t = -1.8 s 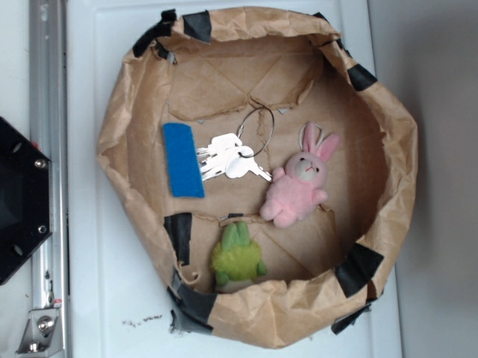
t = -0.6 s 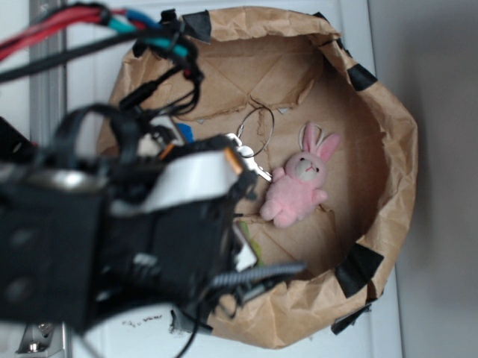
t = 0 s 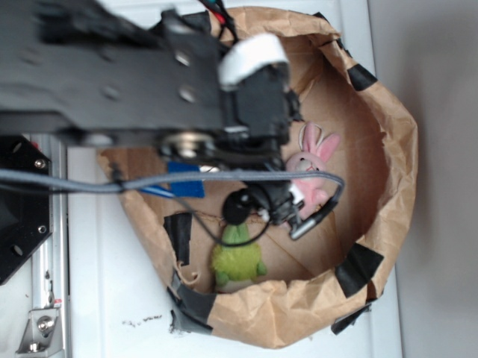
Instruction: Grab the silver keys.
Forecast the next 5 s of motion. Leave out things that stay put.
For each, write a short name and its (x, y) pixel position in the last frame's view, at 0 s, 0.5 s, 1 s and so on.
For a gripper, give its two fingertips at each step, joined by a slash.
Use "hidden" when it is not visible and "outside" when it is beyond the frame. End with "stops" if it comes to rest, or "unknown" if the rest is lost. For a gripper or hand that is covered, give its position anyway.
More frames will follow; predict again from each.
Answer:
pink plush bunny: (299, 183) (299, 183) (300, 182) (294, 174) (288, 166) hidden (273, 166) (273, 167) stops
robot's right gripper: (227, 142)/(275, 202) (248, 146)/(290, 201) (271, 138)/(310, 192) (268, 118)/(302, 170) (279, 129)/(295, 153) (288, 140)/(298, 155) (261, 127)/(284, 164) (237, 113)/(269, 170) (233, 112)/(264, 169) (234, 112)/(265, 168) (276, 120)/(304, 165)

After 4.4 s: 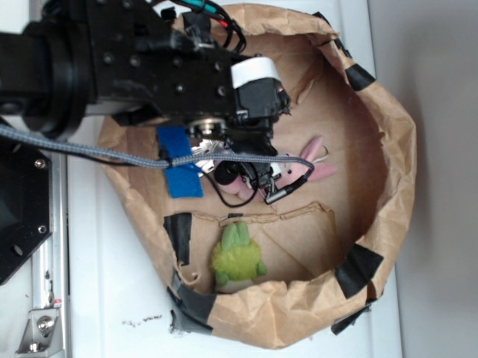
robot's right gripper: (233, 112)/(264, 168) (273, 114)/(304, 165) (285, 132)/(301, 157) (267, 134)/(282, 160) (229, 108)/(258, 166) (206, 106)/(232, 169) (224, 106)/(246, 166) (228, 104)/(248, 162) (229, 101)/(248, 159) (239, 114)/(255, 171) (233, 132)/(247, 189)

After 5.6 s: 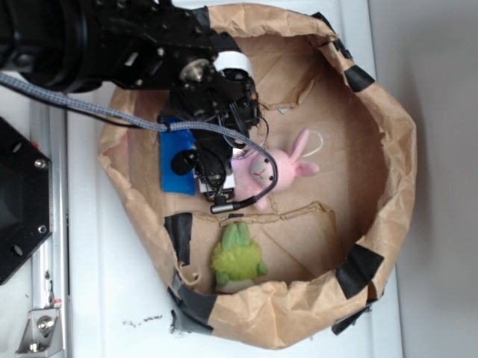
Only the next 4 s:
pink plush bunny: (256, 174) (267, 174) (291, 172) (302, 166) (299, 162) (298, 159) (297, 155) (308, 155) (320, 155)
robot's right gripper: (220, 137)/(227, 196) (230, 142)/(235, 201) (254, 146)/(264, 204) (262, 151)/(273, 198) (258, 154)/(266, 192) (257, 157)/(263, 185) (259, 160)/(263, 177) (260, 157)/(265, 173) (304, 149)/(314, 167)

